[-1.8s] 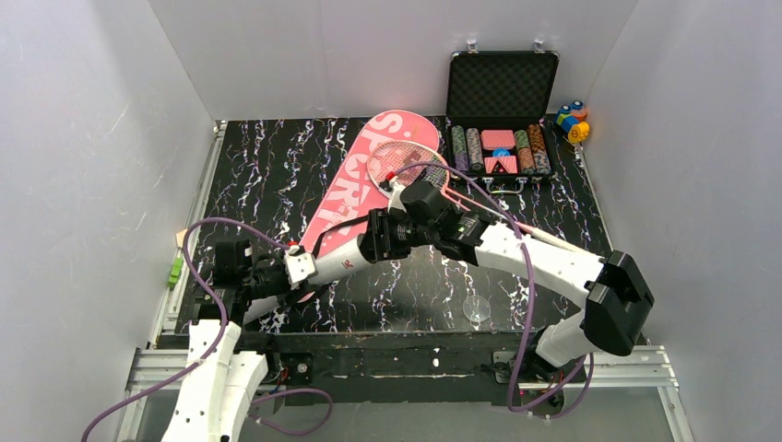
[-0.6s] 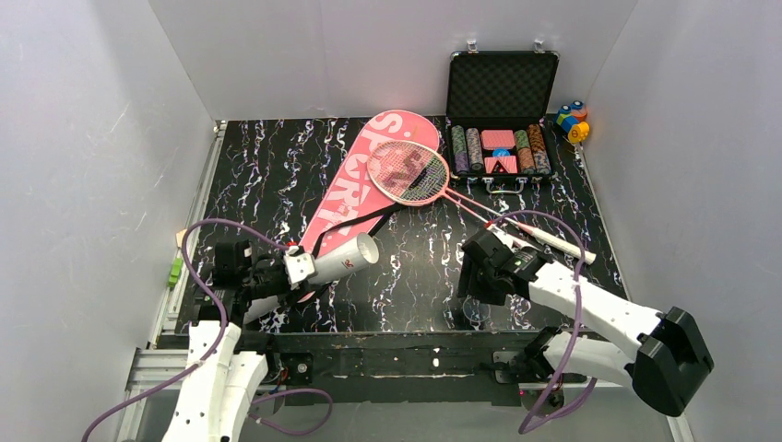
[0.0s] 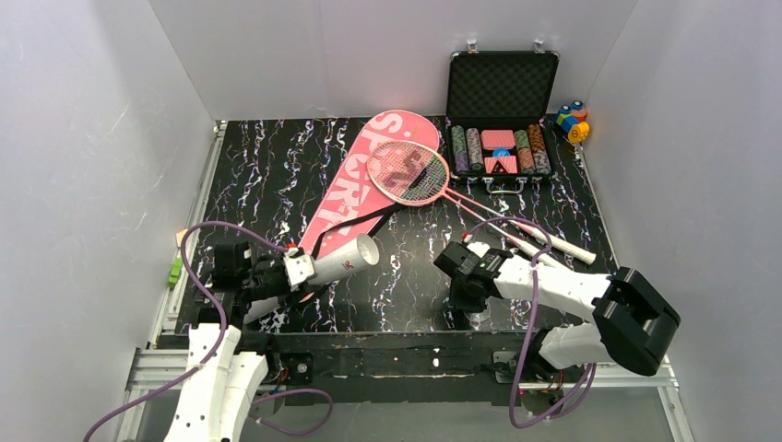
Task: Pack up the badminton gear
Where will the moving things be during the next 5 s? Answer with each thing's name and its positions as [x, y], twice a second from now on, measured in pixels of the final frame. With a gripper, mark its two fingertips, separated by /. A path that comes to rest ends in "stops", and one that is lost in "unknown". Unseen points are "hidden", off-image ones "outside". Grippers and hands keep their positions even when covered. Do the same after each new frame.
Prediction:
clear plastic tube lid: [474, 309] [466, 307] [433, 257] [393, 240] [373, 254] stops
robot's right gripper: [454, 308]/[465, 310] [458, 307]/[458, 307] [417, 248]/[417, 248] [383, 254]/[383, 254] [370, 259]/[370, 259] [365, 264]/[365, 264] [363, 266]/[363, 266] [362, 269]/[368, 266] [377, 267]/[381, 266] [372, 259]/[373, 259] [369, 263]/[370, 263]

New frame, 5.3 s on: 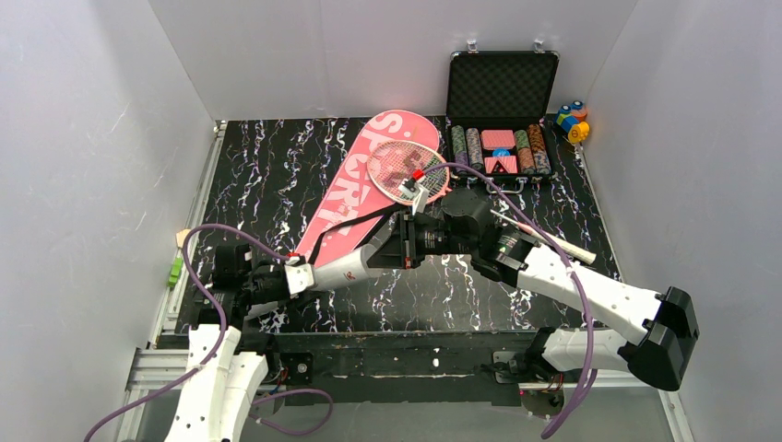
white shuttlecock tube: [310, 283] [310, 283] [310, 283] [309, 286] [297, 261] [281, 238] [272, 230] [275, 233] stops
clear plastic tube lid: [370, 259] [369, 259] [369, 259] [369, 257] [352, 217] [328, 184] [313, 175] [315, 176] [319, 177] hidden hidden
robot's left gripper: [320, 276]/[323, 290] [318, 276]/[321, 290] [318, 276]/[322, 291] [317, 281]/[321, 295] [313, 267]/[319, 280] [276, 225]/[286, 233] [273, 215]/[284, 221] [268, 208]/[296, 222] [310, 201]/[336, 221] [333, 206]/[357, 225] [344, 207]/[366, 227]
robot's right gripper: [366, 264]/[367, 263] [361, 264]/[362, 264] [364, 263]/[365, 263] [365, 261]/[367, 260] [375, 239]/[390, 237] [435, 221]/[461, 225] [446, 243]/[475, 248] [457, 215]/[488, 222] [457, 201]/[487, 197] [455, 208]/[483, 199] [457, 210]/[479, 202]

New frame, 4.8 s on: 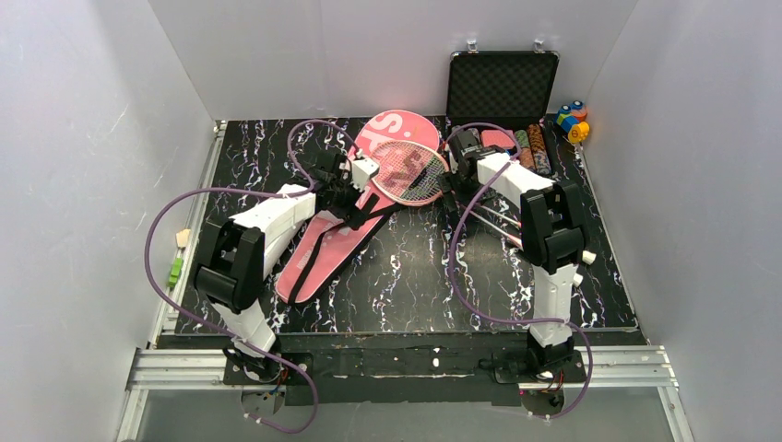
pink badminton racket: [474, 217] [476, 213] [480, 233] [484, 245] [487, 244] [487, 244] [487, 244] [487, 244] [487, 245] [486, 254] [485, 261]
pink badminton racket: [481, 206] [478, 206] [478, 206] [478, 206] [478, 206] [478, 206] [478, 206] [476, 211] [472, 220] [476, 229] [480, 237]
robot's left gripper: [341, 203]/[364, 222] [343, 211]/[364, 232] [341, 216]/[361, 237] [340, 214]/[361, 236] [340, 213]/[361, 234] [340, 211]/[361, 233] [340, 211]/[361, 233] [338, 215]/[359, 238] [338, 214]/[359, 237] [336, 212]/[358, 234] [339, 218]/[358, 239]
robot's right gripper: [455, 212]/[481, 203] [463, 205]/[473, 202] [461, 223]/[464, 222] [472, 236]/[492, 233] [477, 210]/[499, 208] [474, 212]/[494, 210] [478, 208]/[489, 206] [482, 217]/[489, 217] [473, 217]/[490, 217] [466, 219]/[480, 219] [476, 236]/[484, 237]

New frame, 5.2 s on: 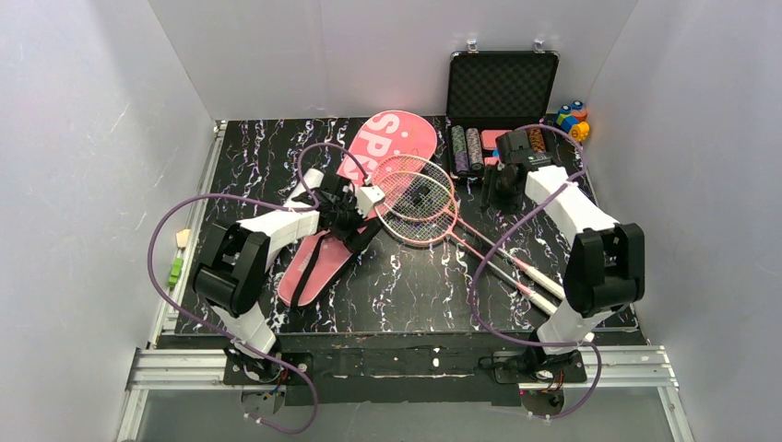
pink racket bag: [359, 201] [357, 200] [355, 190] [343, 181] [327, 181] [312, 182] [302, 185] [306, 197] [305, 203] [302, 216] [301, 228]
robot's left gripper: [348, 226]/[364, 246] [358, 242]/[358, 242] [353, 236]/[353, 236] [343, 196]/[343, 196] [318, 184]/[318, 184] [297, 166]/[297, 166] [308, 180]/[308, 180] [313, 194]/[313, 194] [311, 201]/[311, 201] [309, 218]/[312, 221] [304, 213]/[324, 233]
robot's right gripper: [481, 210]/[500, 214] [453, 208]/[471, 211] [427, 213]/[445, 216] [416, 222]/[434, 226] [416, 224]/[434, 228] [412, 220]/[430, 225] [358, 179]/[371, 200] [342, 187]/[354, 214] [339, 184]/[348, 206] [340, 190]/[340, 190] [341, 196]/[341, 196]

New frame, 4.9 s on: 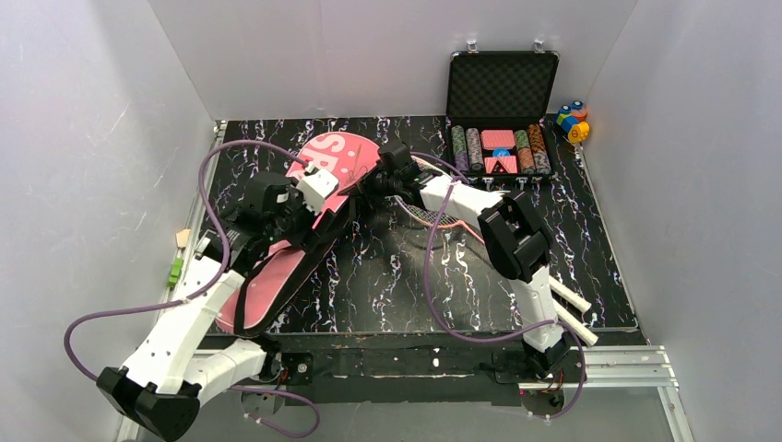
pink badminton racket: [492, 255] [492, 255] [486, 261] [480, 267] [474, 275] [474, 275] [474, 275] [474, 275] [474, 275] [473, 275] [457, 266]
robot's left gripper: [303, 214]/[323, 231] [314, 215]/[333, 242] [315, 230]/[327, 273] [312, 200]/[328, 237] [316, 205]/[321, 214] [307, 195]/[307, 195] [314, 190]/[314, 190] [312, 179]/[312, 179] stops
robot's right gripper: [340, 194]/[340, 194] [343, 199]/[343, 199] [340, 189]/[340, 189] [324, 176]/[324, 176] [327, 180]/[329, 182] [341, 176]/[357, 193] [424, 197]/[450, 206] [461, 266]/[488, 263] [454, 271]/[479, 264] [451, 269]/[460, 266] [441, 250]/[441, 250]

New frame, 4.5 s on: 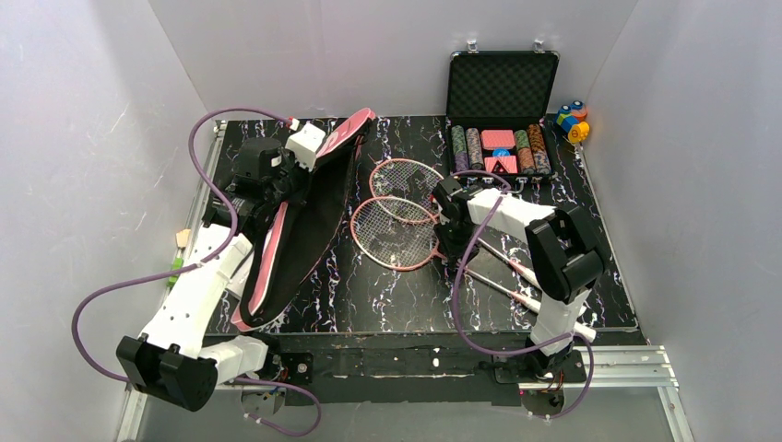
pink racket bag: [303, 221] [302, 222] [302, 222] [301, 223] [301, 223] [300, 224] [299, 225] [299, 225] [303, 228] [314, 232] [322, 232]
pink badminton racket: [473, 275] [457, 266] [441, 256] [435, 258] [434, 262] [431, 253] [421, 240] [415, 255] [419, 285] [425, 310] [428, 329]
robot's left gripper: [308, 179]/[308, 179] [307, 180]/[307, 180] [305, 180]/[305, 180] [304, 184]/[304, 184] [303, 184]/[303, 184] [303, 186]/[303, 186] [303, 185]/[303, 185] [301, 186]/[301, 186] [308, 207]/[308, 207] [328, 216]/[328, 216] [343, 217]/[343, 217]
robot's right gripper: [451, 269]/[462, 265] [442, 253]/[443, 253] [430, 238]/[430, 238] [419, 245]/[430, 245] [416, 250]/[432, 250] [421, 244]/[422, 244] [414, 222]/[414, 222] [407, 240]/[407, 240] [419, 276]/[419, 276] [428, 313]/[429, 313] [415, 317]/[416, 317]

